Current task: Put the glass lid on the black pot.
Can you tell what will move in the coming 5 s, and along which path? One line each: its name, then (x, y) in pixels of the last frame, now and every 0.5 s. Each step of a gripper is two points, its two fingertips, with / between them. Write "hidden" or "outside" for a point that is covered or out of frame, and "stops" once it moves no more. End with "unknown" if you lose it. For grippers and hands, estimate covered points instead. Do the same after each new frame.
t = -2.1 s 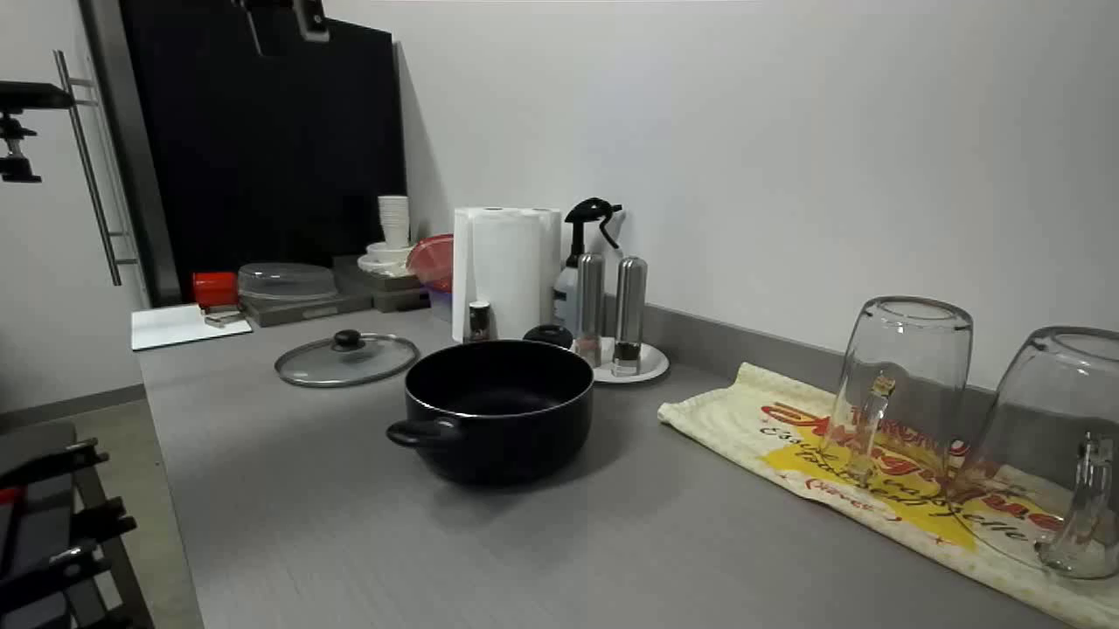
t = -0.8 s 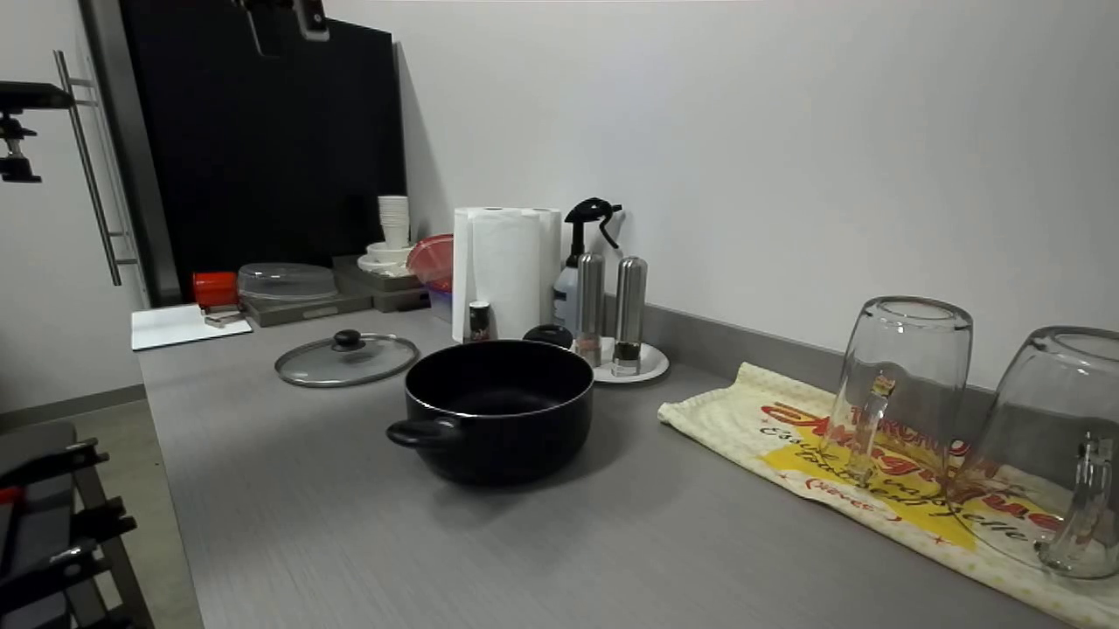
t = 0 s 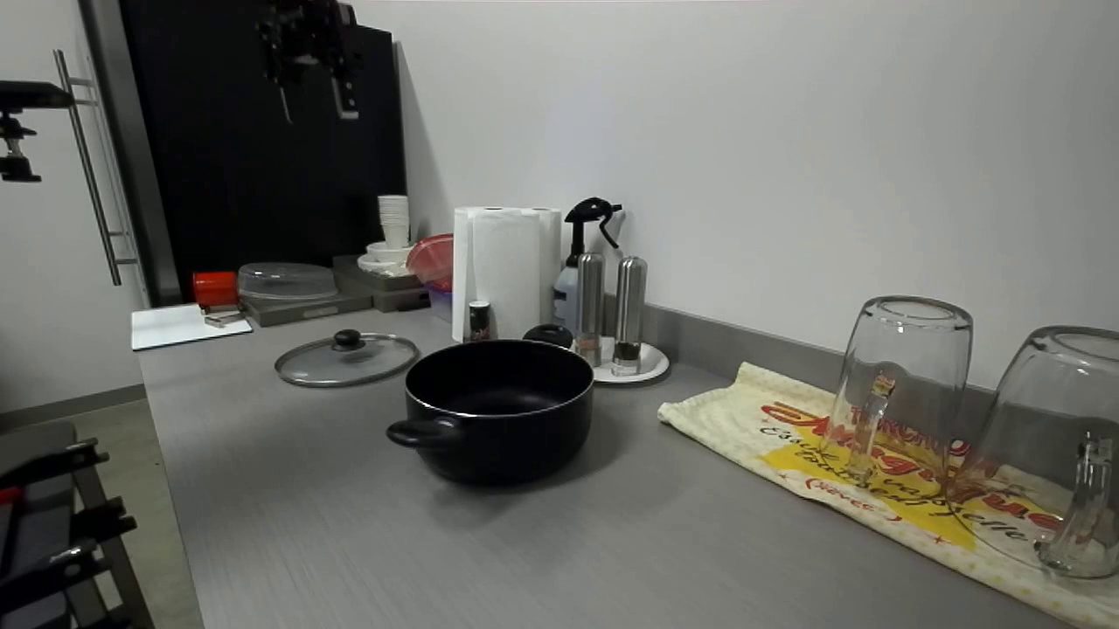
gripper: (351, 117)/(305, 124) (360, 197)/(312, 195) (346, 232)/(300, 228) (339, 287)/(292, 284) (364, 319)/(318, 319) (387, 321)/(343, 324) (403, 326)/(359, 331) (403, 327)/(358, 331) (386, 333)/(340, 333) (377, 342)/(331, 340) (369, 343)/(342, 342)

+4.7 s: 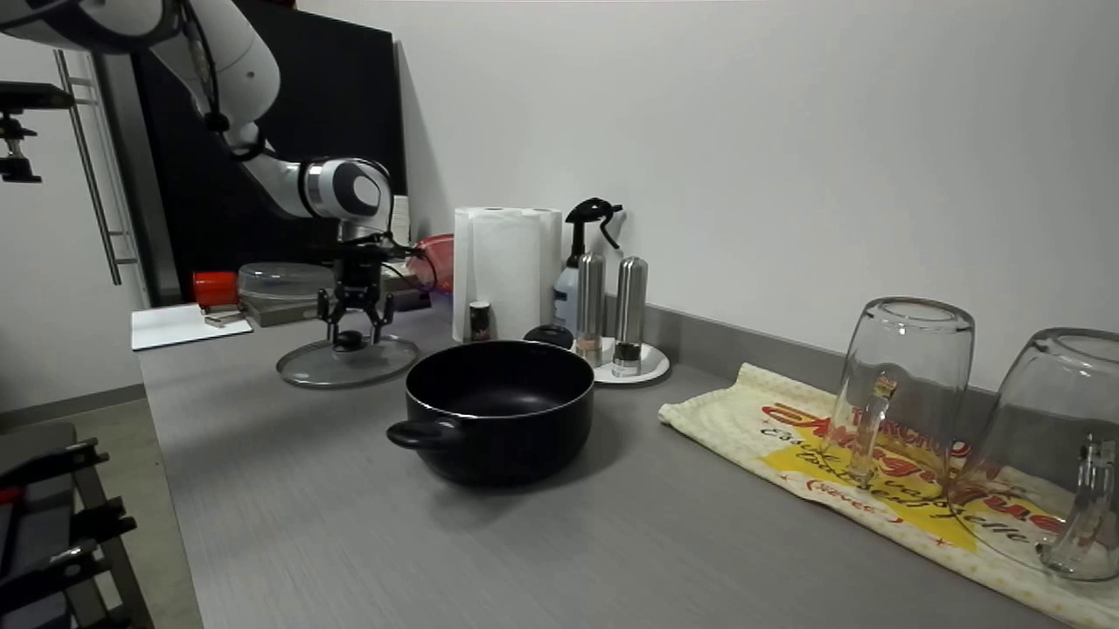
glass lid with black knob: (348, 358) (355, 355) (362, 330) (369, 304) (380, 281) (410, 269) (461, 271) (497, 287) (516, 309) (516, 335) (512, 352)
gripper: (373, 347)/(336, 345) (370, 341)/(345, 340) (372, 337)/(347, 335) (385, 298)/(359, 297) (392, 263)/(365, 263) (426, 251)/(399, 251) (477, 252)/(449, 253) (514, 266)/(484, 268) (534, 282)/(504, 283) (528, 317)/(500, 312) (525, 330)/(500, 323)

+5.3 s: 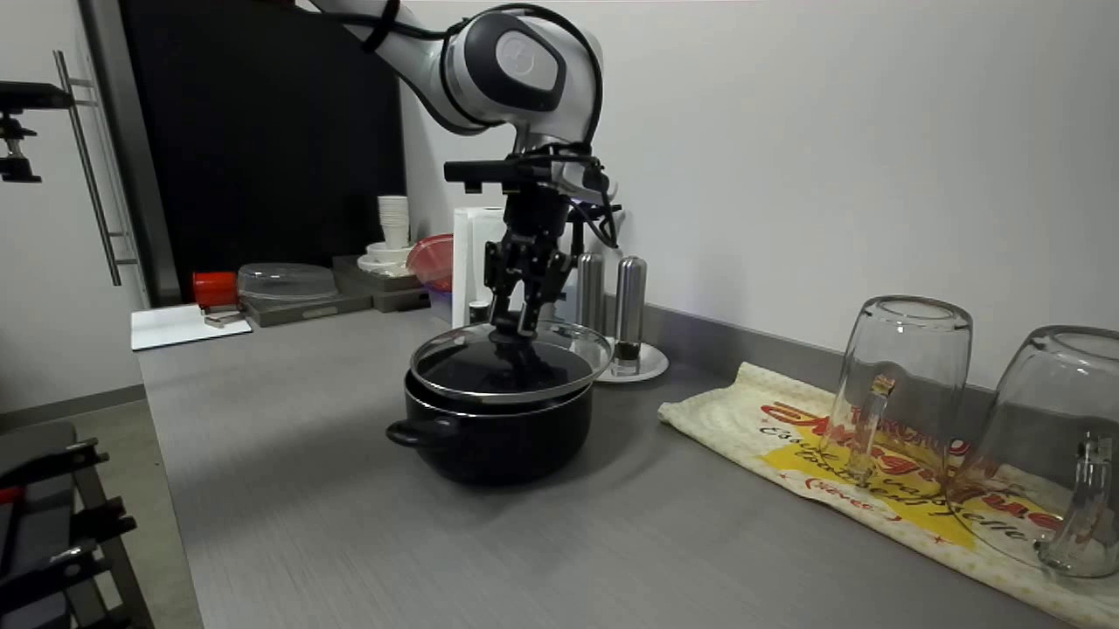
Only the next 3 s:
gripper: (523, 339)/(498, 331) (519, 343)/(495, 335) (514, 344)/(490, 336) (512, 349)/(488, 340) (509, 356)/(486, 347) (509, 357)/(485, 348) (508, 362)/(476, 349)

